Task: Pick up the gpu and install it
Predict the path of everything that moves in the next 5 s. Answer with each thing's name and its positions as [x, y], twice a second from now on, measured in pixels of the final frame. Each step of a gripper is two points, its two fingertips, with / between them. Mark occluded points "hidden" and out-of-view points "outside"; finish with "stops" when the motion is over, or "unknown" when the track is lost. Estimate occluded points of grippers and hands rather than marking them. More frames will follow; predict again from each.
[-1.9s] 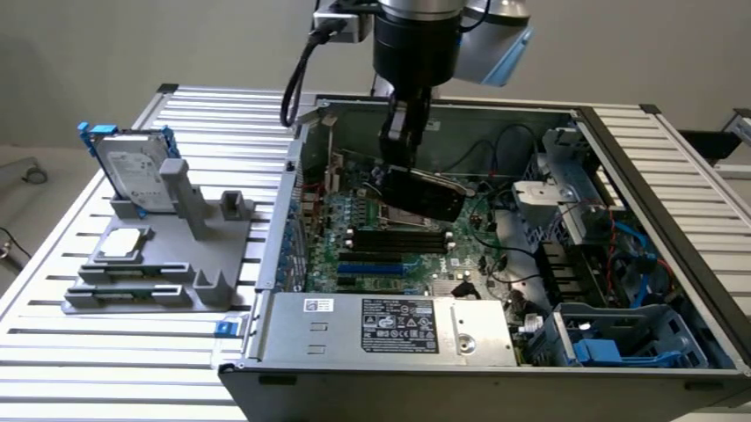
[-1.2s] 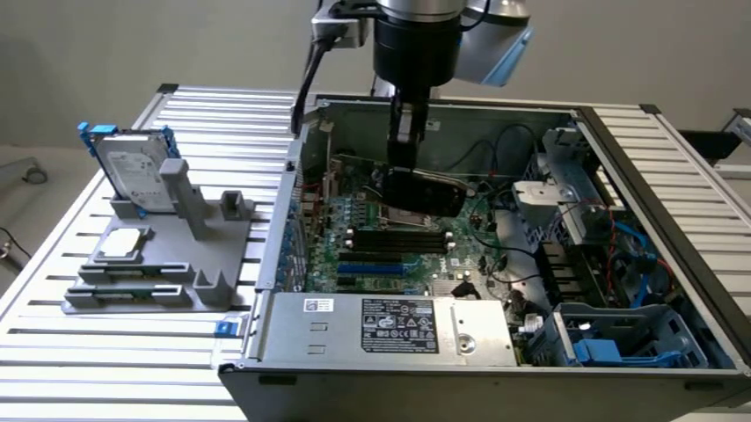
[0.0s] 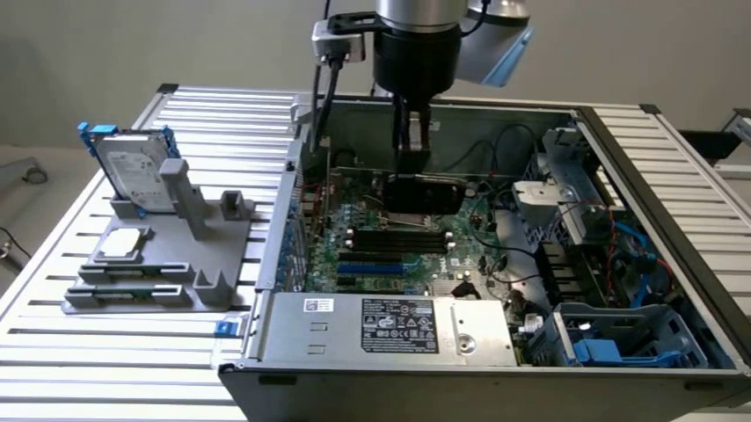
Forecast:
black graphics card: [398, 191] [392, 198] [387, 206] [383, 212] [380, 216] [379, 221] [379, 225] [377, 229] [375, 234] stops
gripper: [402, 178]/[404, 187] [397, 185]/[398, 195] [392, 192]/[393, 202] [387, 200]/[388, 210] [386, 201]/[387, 211] [386, 206]/[387, 215] [384, 210]/[385, 220] [383, 214]/[384, 224] [380, 217]/[381, 227] [380, 222]/[380, 232] [380, 225]/[380, 235]

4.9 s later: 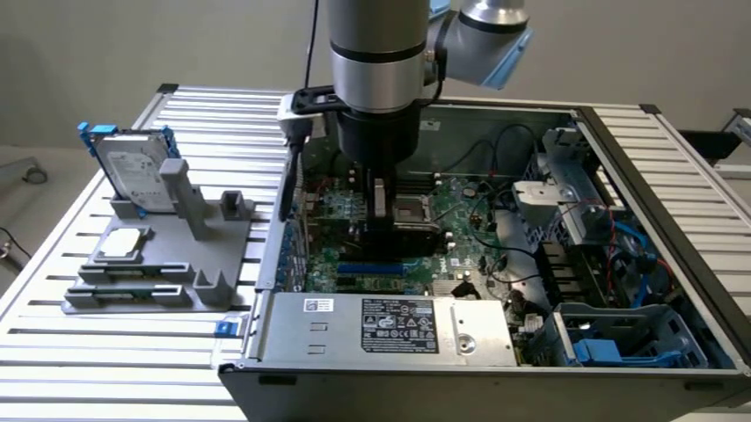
gripper: [380, 225]/[380, 235] [380, 227]/[380, 237] [379, 228]/[379, 238] [378, 229]/[378, 239] [377, 230]/[377, 240] [377, 231]/[376, 241] [375, 233]/[375, 243] [374, 234]/[373, 245] stops

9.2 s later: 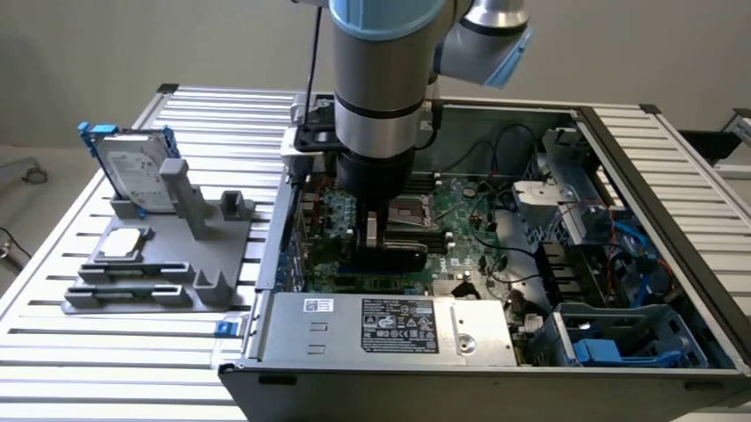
gripper: [370, 244]/[370, 255] [370, 244]/[370, 254] [370, 234]/[370, 254] [371, 221]/[371, 244] [372, 215]/[372, 239] [372, 221]/[372, 233] [372, 227]/[372, 227] [372, 227]/[372, 227] [372, 229]/[372, 229] [372, 233]/[372, 233] [371, 236]/[371, 236]

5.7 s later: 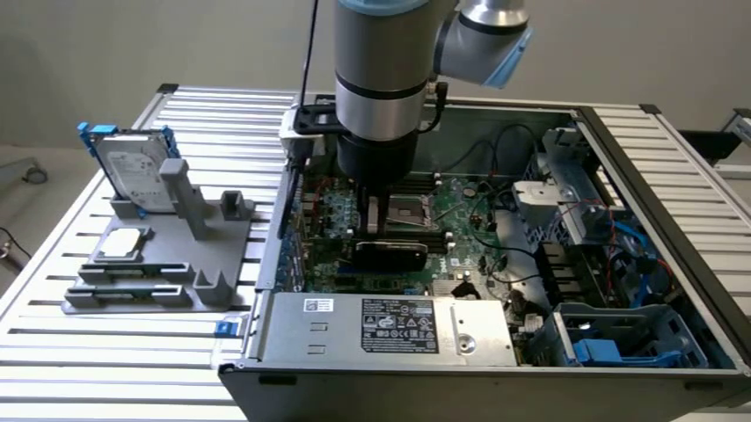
gripper: [371, 235]/[371, 235] [371, 236]/[371, 236] [371, 238]/[371, 238] [371, 239]/[371, 240] [371, 239]/[371, 240] [369, 231]/[369, 232] [361, 227]/[361, 228] [349, 225]/[349, 226] [336, 224]/[336, 225] [329, 223]/[329, 223] [328, 223]/[328, 224]

